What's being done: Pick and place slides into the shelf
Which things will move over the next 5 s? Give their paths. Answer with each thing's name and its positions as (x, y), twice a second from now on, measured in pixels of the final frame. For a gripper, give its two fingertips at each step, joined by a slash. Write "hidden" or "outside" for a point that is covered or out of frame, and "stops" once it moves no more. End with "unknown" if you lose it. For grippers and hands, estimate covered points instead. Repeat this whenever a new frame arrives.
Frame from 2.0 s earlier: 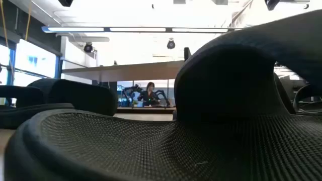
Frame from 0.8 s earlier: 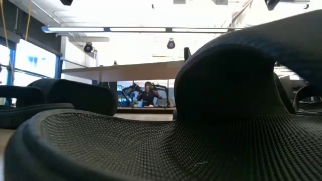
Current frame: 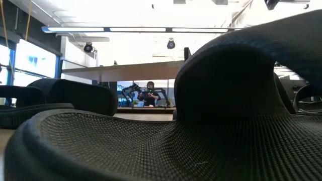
robot's left gripper: outside outside outside outside outside outside outside (113, 39)/(111, 39) (118, 59)/(116, 61) (129, 61)/(127, 63) (135, 62)/(133, 64)
robot's right gripper: outside outside outside outside outside outside (243, 12)/(243, 19) (263, 46)/(264, 47) (274, 51)/(276, 50) stops

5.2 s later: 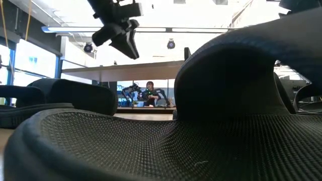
robot's left gripper: (139, 57)/(137, 59) (135, 60)/(133, 61) (136, 66)/(133, 68) (144, 64)/(142, 67) (151, 65)/(149, 68) (156, 60)/(155, 63) (158, 29)/(158, 30) (144, 34)/(143, 33) (145, 33)/(144, 33) (144, 34)/(143, 33) (137, 23)/(137, 23)
robot's right gripper: (277, 50)/(279, 49) (276, 50)/(278, 49) (276, 49)/(278, 48) (275, 49)/(277, 48) (272, 72)/(276, 72) (259, 91)/(265, 92) (249, 94)/(254, 93) (246, 95)/(252, 95) (243, 95)/(249, 95) (245, 94)/(245, 93) (239, 66)/(239, 66)

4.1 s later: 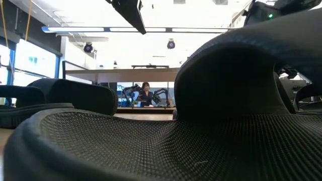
black slide sandal: hidden hidden hidden (224, 6) (185, 6) (151, 24) (147, 36) (144, 48) (140, 56) (135, 58) (131, 60)
robot's left gripper: (145, 34)/(144, 33) (144, 34)/(143, 33) (135, 21)/(135, 21) (125, 9)/(125, 9) outside outside outside outside (106, 11)/(106, 11) (101, 24)/(101, 24) (101, 26)/(101, 26)
robot's right gripper: (243, 95)/(249, 95) (244, 93)/(244, 93) (239, 54)/(239, 54) outside outside (144, 22)/(144, 22) (141, 46)/(141, 46) (137, 48)/(137, 48) (133, 49)/(136, 49) (129, 49)/(133, 49) (134, 45)/(138, 46)

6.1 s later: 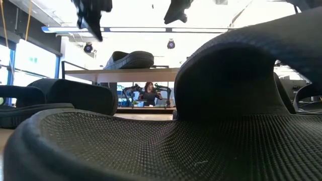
wooden shelf with black frame: (137, 81) (137, 81) (137, 81) (137, 81) (137, 81) (137, 81) (140, 81) (143, 81) (146, 81) (149, 81) (149, 81)
black slide sandal: (129, 60) (129, 60) (129, 60) (134, 60) (133, 60) (132, 60) (137, 60) (145, 60) (152, 60) (155, 60) (155, 60)
robot's left gripper: (102, 43)/(102, 43) (103, 63)/(103, 63) (111, 65)/(111, 65) (116, 66)/(116, 66) (119, 65)/(119, 65) (120, 65)/(120, 65) (128, 67)/(128, 67) (133, 66)/(133, 66) (138, 62)/(138, 62) (138, 60)/(138, 60) (128, 46)/(128, 46)
robot's right gripper: (163, 21)/(163, 23) (158, 55)/(158, 55) (154, 62)/(154, 62) (154, 62)/(154, 62) (144, 61)/(144, 61) (154, 63)/(154, 63) (174, 65)/(174, 65) (188, 68)/(188, 68) (195, 65)/(195, 65) (197, 64)/(197, 64) (194, 44)/(194, 44)

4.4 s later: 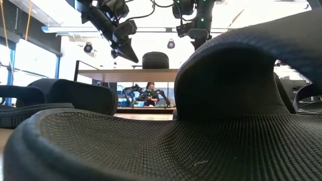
black slide sandal: (312, 102) (312, 102) (312, 102) (312, 102) (312, 102) (312, 102) (312, 102) (312, 102) (312, 101) (304, 94) (277, 61)
robot's left gripper: (138, 62)/(138, 62) (131, 48)/(131, 48) (122, 43)/(122, 43) (122, 32)/(121, 32) (115, 26)/(115, 26) stops
robot's right gripper: (197, 64)/(197, 64) (192, 51)/(192, 51) (228, 8)/(228, 8) outside outside outside outside outside outside outside outside

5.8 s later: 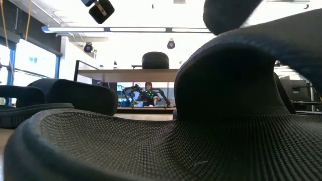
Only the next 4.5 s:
black slide sandal: (232, 10) hidden (144, 8) (128, 36) (128, 52) (132, 55) (133, 58) (132, 60) stops
robot's left gripper: outside outside (104, 2)/(104, 2) (92, 29)/(92, 29) (91, 30)/(91, 30) (91, 30)/(91, 30) (93, 32)/(93, 32) (97, 33)/(97, 33) (99, 39)/(99, 39) (108, 48)/(108, 48)
robot's right gripper: outside outside (152, 1)/(152, 1) (135, 39)/(135, 39) (140, 50)/(140, 50) (144, 51)/(144, 51) (141, 52)/(141, 52) (139, 56)/(142, 55) (137, 57)/(142, 55) (140, 26)/(144, 27)

